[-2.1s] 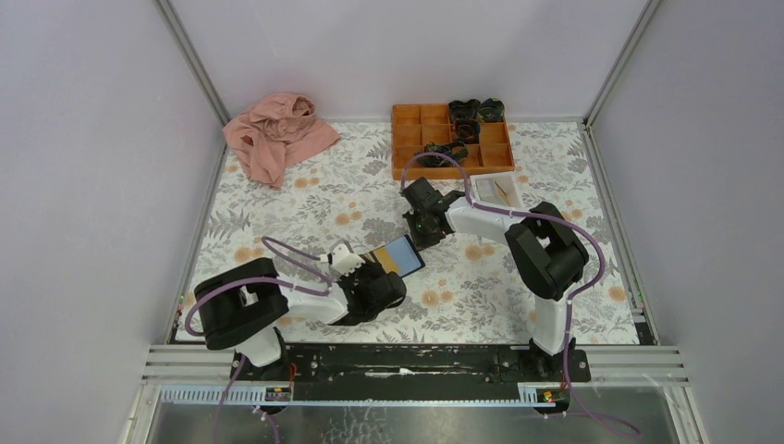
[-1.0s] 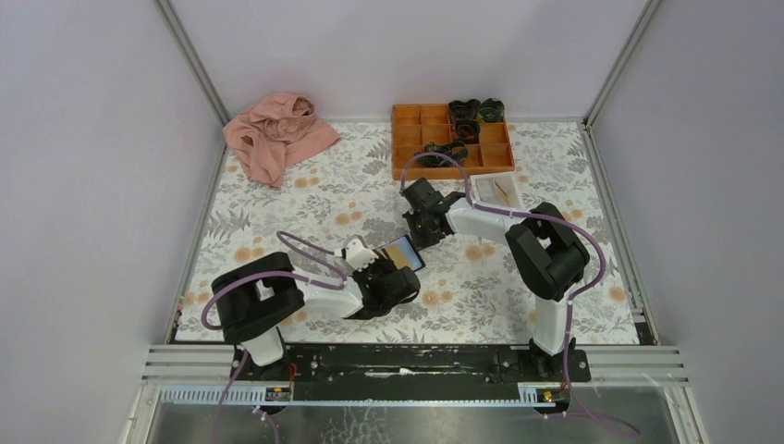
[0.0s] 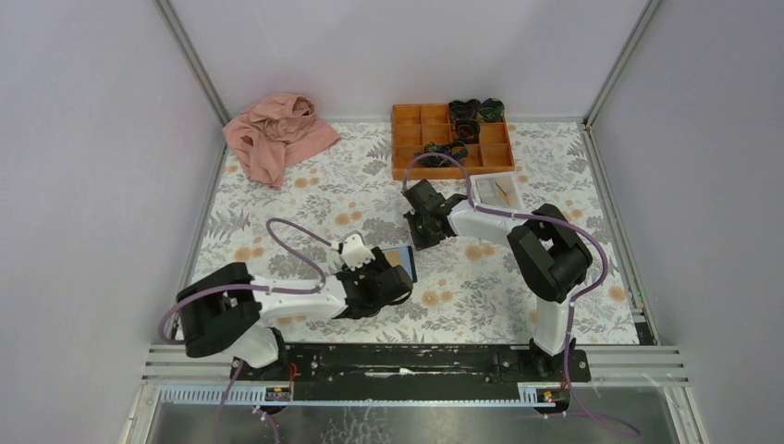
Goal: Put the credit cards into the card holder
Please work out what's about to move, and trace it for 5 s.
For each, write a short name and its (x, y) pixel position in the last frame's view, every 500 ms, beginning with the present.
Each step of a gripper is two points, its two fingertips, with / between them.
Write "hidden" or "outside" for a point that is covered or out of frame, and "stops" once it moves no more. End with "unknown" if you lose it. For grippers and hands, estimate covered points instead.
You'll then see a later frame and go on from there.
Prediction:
robot's left gripper: (374, 275)/(389, 267) (364, 275)/(364, 275) (363, 271)/(363, 271) (371, 264)/(371, 264) (374, 265)/(374, 265) (377, 265)/(377, 265) (380, 263)/(380, 263) (383, 261)/(383, 261) (387, 257)/(387, 257) (367, 254)/(375, 251) (348, 283)/(355, 280)
robot's right gripper: (418, 248)/(418, 248) (418, 248)/(418, 248) (419, 249)/(419, 249) (418, 249)/(418, 249) (418, 249)/(418, 249) (418, 249)/(418, 249) (418, 249)/(418, 249) (418, 249)/(418, 249) (418, 249)/(418, 249) (420, 252)/(427, 250) (430, 250)/(436, 248)

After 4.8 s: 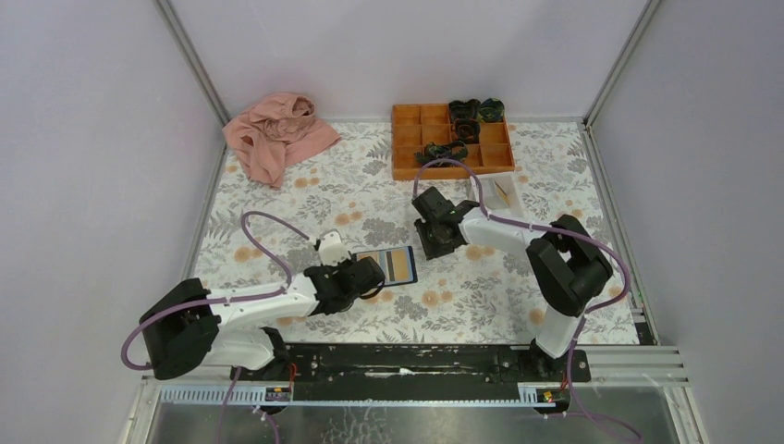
robot's right gripper: (428, 257)/(434, 255) (443, 199)/(453, 198) (480, 176)/(502, 178) (491, 183)/(510, 186) (490, 191)/(505, 195) (489, 188)/(499, 191) (492, 187)/(495, 188) (494, 185)/(497, 186) (494, 186)/(502, 188) (490, 185)/(500, 188) (491, 189)/(495, 191)

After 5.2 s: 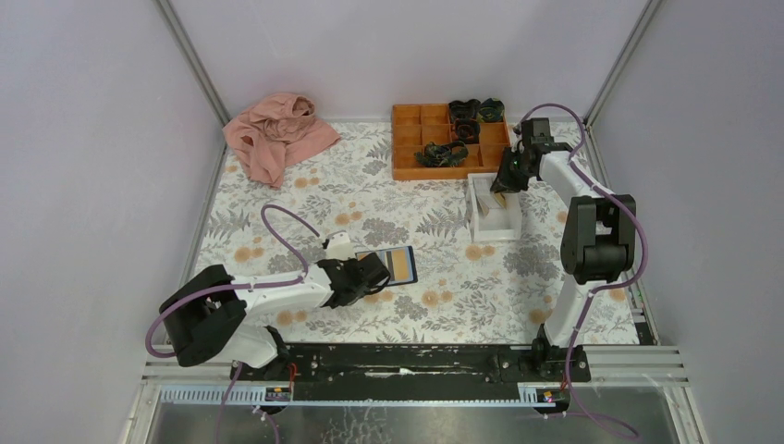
gold credit card: (501, 197) (501, 198) (500, 196) (501, 194) (501, 193) (502, 191) (490, 199) (453, 228) (423, 265) (415, 285) (410, 292)
robot's left gripper: (350, 287)/(356, 285) (350, 288)/(356, 286) (350, 288)/(356, 286) (350, 288)/(357, 286) (350, 288)/(357, 286) (353, 286)/(363, 282) (353, 279)/(367, 272) (355, 266)/(372, 259) (372, 269)/(392, 268) (380, 269)/(398, 271) (390, 276)/(402, 279)
robot's right gripper: (492, 189)/(495, 190) (495, 190)/(498, 191) (500, 194)/(502, 195) (508, 197)/(511, 198) (509, 195)/(509, 195) (511, 195)/(511, 195) (508, 181)/(508, 181) (461, 227)/(461, 227) (433, 263)/(433, 263) (429, 280)/(429, 280) (422, 282)/(422, 282)

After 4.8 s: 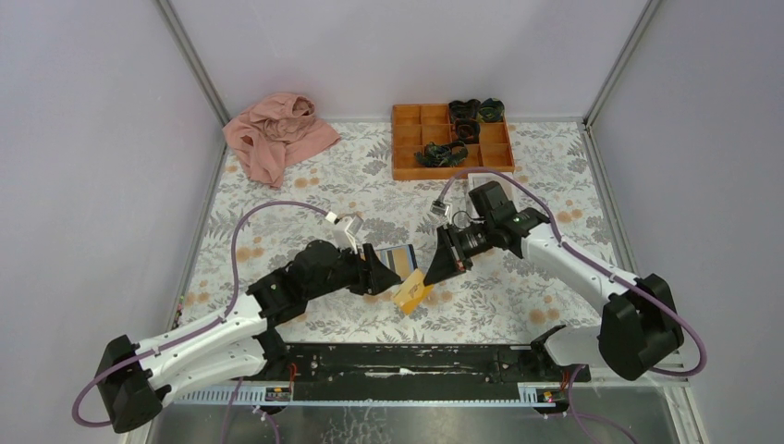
gold credit card: (412, 292) (406, 293) (400, 293) (398, 291) (397, 279) (388, 255) (387, 249) (388, 246) (387, 245) (387, 244) (407, 239)
robot's left gripper: (388, 275)/(400, 277) (391, 280)/(401, 282) (395, 282)/(402, 284) (399, 283)/(399, 283) (397, 273)/(397, 273) (382, 243)/(382, 243) (380, 243)/(380, 243) (382, 240)/(382, 240) (382, 240)/(382, 240) (368, 248)/(375, 237) (359, 257)/(364, 253)
robot's right gripper: (425, 283)/(425, 283) (417, 283)/(417, 283) (412, 282)/(412, 282) (411, 282)/(411, 282) (408, 263)/(411, 264) (408, 259)/(413, 260) (399, 247)/(402, 249) (395, 245)/(397, 248) (393, 246)/(393, 246) (392, 245)/(392, 245) (413, 240)/(413, 240)

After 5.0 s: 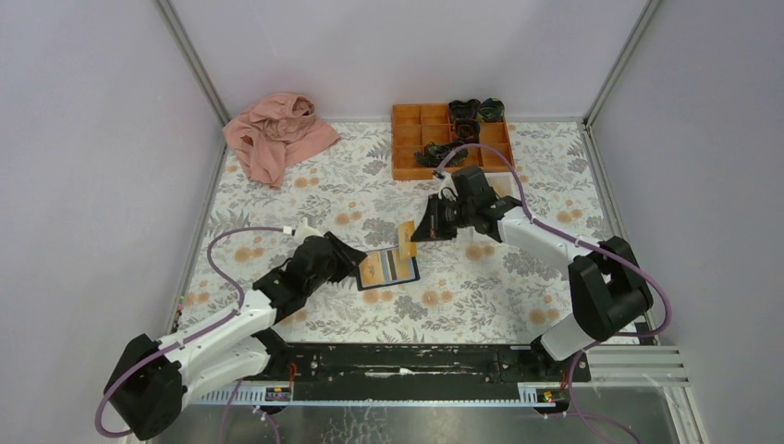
gold credit card: (407, 239) (414, 248) (420, 256) (418, 257) (416, 258) (411, 258) (409, 259) (404, 261) (401, 264) stops
robot's left gripper: (359, 257)/(364, 253) (358, 269)/(359, 269) (358, 273)/(358, 273) stops
robot's right gripper: (412, 239)/(412, 239) (429, 258)/(429, 258) (424, 254)/(424, 254) (421, 257)/(421, 257) (418, 256)/(418, 256) (415, 255)/(415, 255) (415, 258)/(415, 258) (414, 260)/(414, 260) (411, 264)/(411, 264) (415, 263)/(415, 263) (404, 262)/(404, 262)

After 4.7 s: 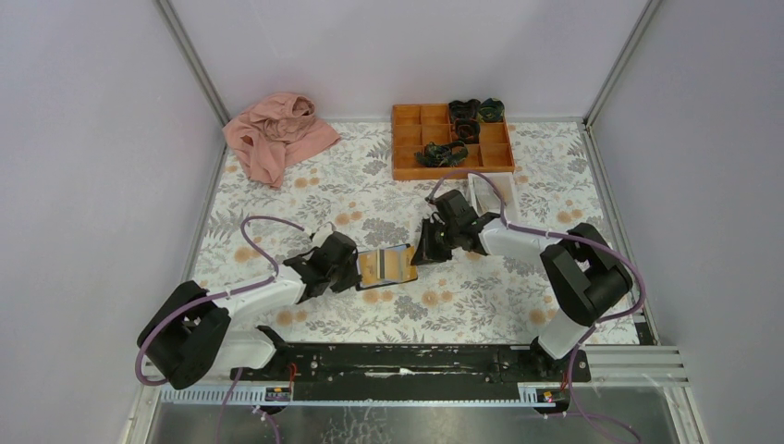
gold credit card: (398, 264) (395, 260) (392, 256) (387, 256) (381, 260) stops
robot's right gripper: (412, 263)/(412, 263) (402, 261)/(402, 261) (399, 251)/(399, 251) (392, 256)/(392, 256) (387, 260)/(387, 260) (385, 263)/(385, 263) (389, 262)/(389, 262) (397, 258)/(397, 258) (394, 261)/(394, 261) stops

